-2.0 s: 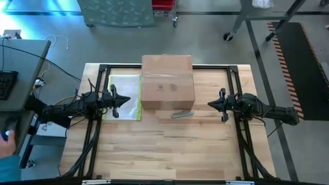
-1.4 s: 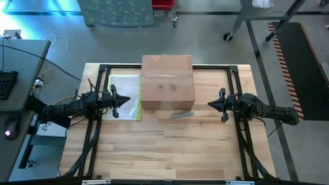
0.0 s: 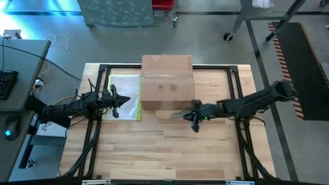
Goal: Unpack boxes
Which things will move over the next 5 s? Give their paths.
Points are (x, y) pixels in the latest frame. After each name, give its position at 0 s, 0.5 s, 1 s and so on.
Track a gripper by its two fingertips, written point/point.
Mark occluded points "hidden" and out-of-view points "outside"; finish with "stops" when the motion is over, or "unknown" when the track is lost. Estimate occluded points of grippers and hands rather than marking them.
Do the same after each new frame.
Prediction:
gray utility knife: (183, 114) (184, 114) (184, 114) (184, 114) (184, 114) (183, 128) (182, 140) (182, 142) (182, 142) (181, 141) (177, 134)
robot's right gripper: (182, 118)/(183, 117) (174, 117)/(176, 115) (182, 131)/(183, 129) (190, 119)/(191, 118) (184, 114)/(185, 112) (182, 124)/(183, 122) (186, 141)/(186, 139) (186, 143)/(186, 141) (187, 143)/(185, 138) (186, 141)/(185, 135) (184, 132)/(183, 129)

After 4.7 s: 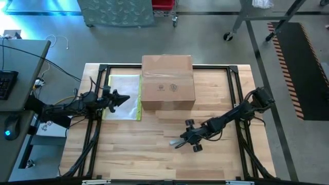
gray utility knife: (180, 140) (175, 128) (172, 126) (172, 130) (171, 129) (170, 128) (170, 125) (170, 118) (172, 116) (175, 120) (176, 119)
robot's left gripper: (130, 98)/(130, 98) (131, 102)/(131, 102) (152, 122)/(152, 123) (166, 126)/(163, 133) (168, 134)/(165, 139) (168, 137)/(164, 142) (168, 137)/(166, 139) (172, 128)/(172, 130) (176, 121)/(176, 124) (177, 124)/(178, 127) (177, 125)/(178, 128)
robot's right gripper: (186, 139)/(185, 135) (180, 124)/(180, 121) (175, 121)/(174, 121) (176, 128)/(174, 129) (173, 126)/(171, 127) (170, 126)/(169, 127) (171, 126)/(169, 126) (174, 125)/(176, 118) (170, 136)/(172, 130) (172, 126)/(172, 126) (174, 121)/(174, 121)

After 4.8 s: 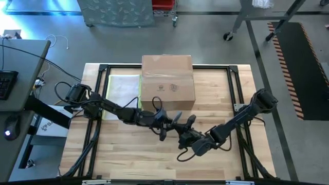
gray utility knife: (175, 119) (177, 118) (177, 118) (174, 117) (173, 117) (172, 118) (170, 119) (169, 119) (169, 119) (167, 118) (166, 119)
robot's left gripper: (177, 124)/(178, 127) (177, 125)/(178, 129) (177, 123)/(178, 126) (173, 116)/(173, 119) (173, 120)/(173, 124) (173, 120)/(173, 124) (170, 118)/(172, 128) (171, 120)/(171, 127) (170, 120)/(171, 124) (169, 119)/(169, 123) (170, 122)/(170, 126)
robot's right gripper: (172, 124)/(172, 124) (175, 120)/(175, 120) (176, 118)/(176, 118) (177, 131)/(179, 126) (179, 126)/(182, 116) (172, 119)/(174, 111) (169, 119)/(170, 114) (167, 120)/(168, 116) (167, 120)/(168, 116) (171, 122)/(173, 110) (164, 123)/(167, 114)

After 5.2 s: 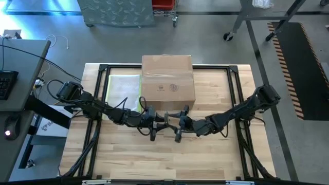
gray utility knife: (166, 119) (166, 118) (165, 120) (165, 121) (165, 122) (165, 123) (165, 121) (167, 118) (165, 119) (161, 112) (163, 98)
robot's left gripper: (170, 123)/(170, 127) (168, 125)/(169, 129) (168, 125)/(168, 129) (167, 125)/(167, 129) (167, 124)/(168, 127) (167, 125)/(168, 128) (167, 125)/(168, 128) (167, 124)/(168, 127) (166, 120)/(167, 124) (163, 113)/(164, 116) (165, 98)/(166, 102)
robot's right gripper: (165, 122)/(167, 115) (166, 118)/(168, 113) (166, 117)/(168, 113) (169, 110)/(172, 107) (171, 123)/(173, 117) (164, 126)/(167, 116) (164, 120)/(168, 113) (166, 117)/(170, 110) (169, 122)/(172, 115) (162, 118)/(165, 111) (162, 105)/(166, 98)

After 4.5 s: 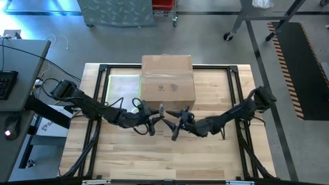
gray utility knife: (161, 112) (163, 98) (165, 85) (167, 81) (167, 80) (166, 83) (165, 84) (165, 84) (162, 77) (158, 69) (157, 67)
robot's left gripper: (163, 113)/(164, 116) (165, 98)/(166, 102) (167, 83)/(168, 86) (166, 84)/(168, 87) (157, 75)/(161, 85) (165, 75)/(166, 85) (169, 79)/(169, 82) (171, 78)/(171, 81) (167, 74)/(167, 76) (158, 60)/(158, 61) (154, 62)/(154, 64)
robot's right gripper: (162, 118)/(165, 111) (162, 105)/(166, 98) (165, 93)/(169, 85) (163, 82)/(168, 77) (165, 74)/(167, 72) (162, 86)/(162, 84) (162, 85)/(162, 83) (162, 86)/(163, 83) (163, 85)/(163, 81) (169, 85)/(171, 75) (160, 79)/(159, 69)

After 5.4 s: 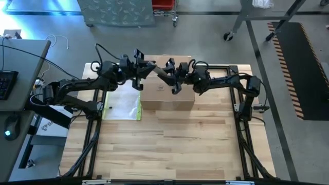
gray utility knife: (157, 69) (159, 70) (165, 75) (164, 75) (164, 75) (165, 74) (167, 73) (168, 73) (169, 72) (169, 65) (171, 61)
robot's left gripper: (155, 63)/(155, 65) (154, 62)/(155, 68) (156, 66)/(157, 73) (160, 70)/(162, 77) (161, 72)/(162, 77) (161, 75)/(162, 78) (161, 74)/(161, 76) (162, 73)/(163, 75) (163, 75)/(164, 77) (152, 66)/(154, 72) (149, 61)/(151, 66)
robot's right gripper: (158, 75)/(157, 71) (160, 72)/(160, 70) (169, 77)/(169, 75) (166, 77)/(167, 75) (167, 78)/(167, 76) (167, 79)/(167, 77) (176, 81)/(177, 73) (169, 78)/(169, 71) (166, 74)/(166, 72) (167, 63)/(168, 61) (169, 61)/(169, 59)

